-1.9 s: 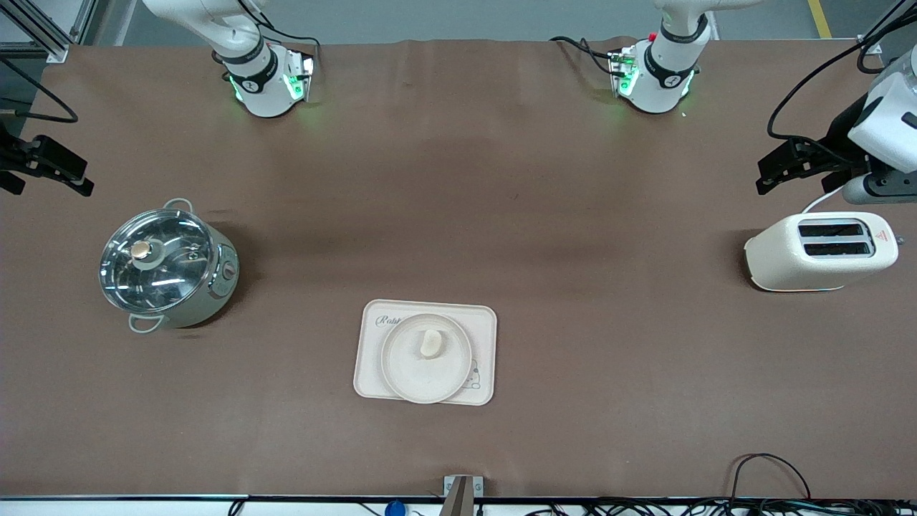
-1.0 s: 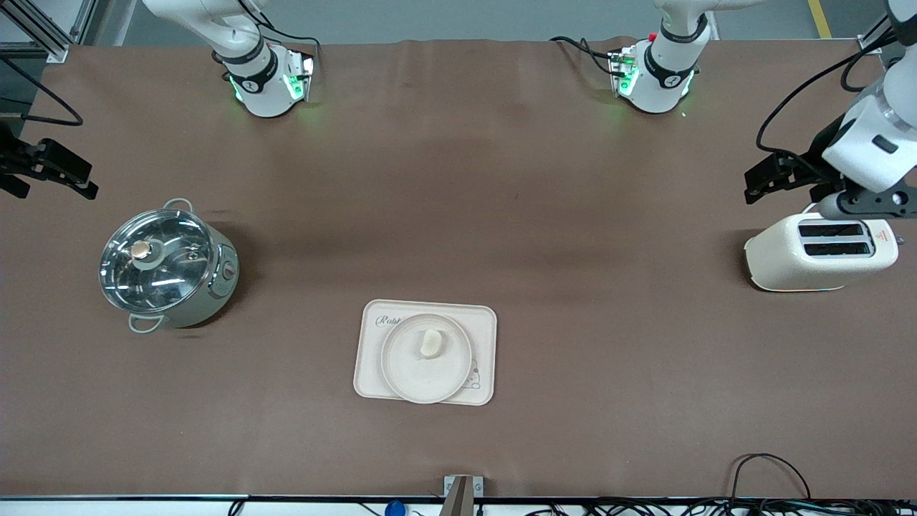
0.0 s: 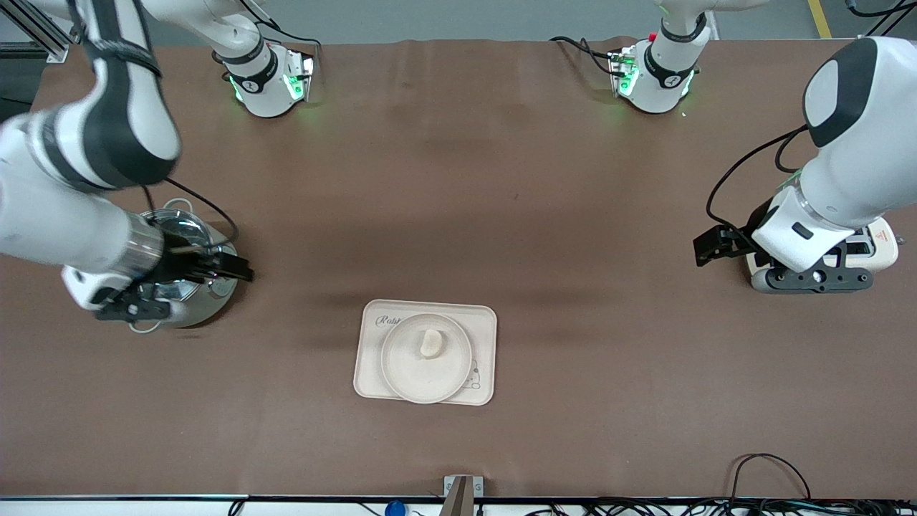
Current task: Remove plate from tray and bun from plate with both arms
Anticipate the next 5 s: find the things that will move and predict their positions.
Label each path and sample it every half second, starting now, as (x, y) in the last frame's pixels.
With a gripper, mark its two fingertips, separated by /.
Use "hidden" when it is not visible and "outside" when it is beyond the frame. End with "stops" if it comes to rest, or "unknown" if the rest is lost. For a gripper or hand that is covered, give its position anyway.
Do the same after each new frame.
round cream plate: (426, 358) (427, 358) (427, 358) (428, 358) (441, 353) (449, 311) (463, 261) (473, 242) stops
small pale bun: (431, 343) (432, 343) (432, 343) (433, 343) (444, 337) (450, 295) (463, 246) (470, 226) (466, 226) (466, 226) hidden
robot's left gripper: (700, 262)/(754, 262) (701, 273)/(755, 273) (708, 274)/(762, 274) (713, 275)/(767, 274) (721, 276)/(775, 274) (726, 274)/(781, 272) (734, 271)/(791, 270) (737, 271)/(793, 269) (710, 266)/(766, 265) (570, 254)/(619, 248) (480, 230)/(520, 215)
robot's right gripper: (207, 279)/(251, 277) (330, 329)/(367, 335) (354, 349)/(388, 355) (388, 349)/(402, 351) (395, 354)/(398, 354) (408, 317)/(410, 317) (419, 252)/(421, 252) (427, 247)/(436, 245) (364, 279)/(397, 272) (235, 292)/(277, 283) (84, 256)/(140, 250)

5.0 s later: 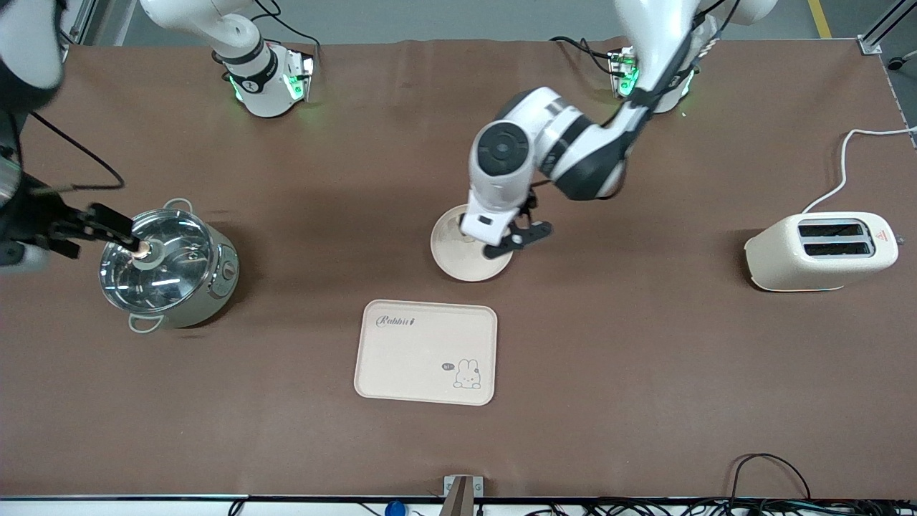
small pale bun: hidden hidden hidden hidden (519, 292) hidden hidden hidden (652, 345) stops
robot's left gripper: (474, 229)/(513, 213) (449, 222)/(479, 205) (457, 227)/(479, 213) (462, 226)/(469, 222) (486, 264)/(493, 259) (571, 304)/(578, 299) (643, 327)/(650, 322) (641, 340)/(649, 334) (653, 353)/(681, 338) (713, 350)/(757, 336) (770, 272)/(825, 261)
robot's right gripper: (77, 252)/(133, 246) (54, 228)/(113, 221) (46, 220)/(107, 212) (40, 209)/(100, 198) (54, 182)/(115, 170) (61, 167)/(123, 157) (29, 155)/(90, 155) stops

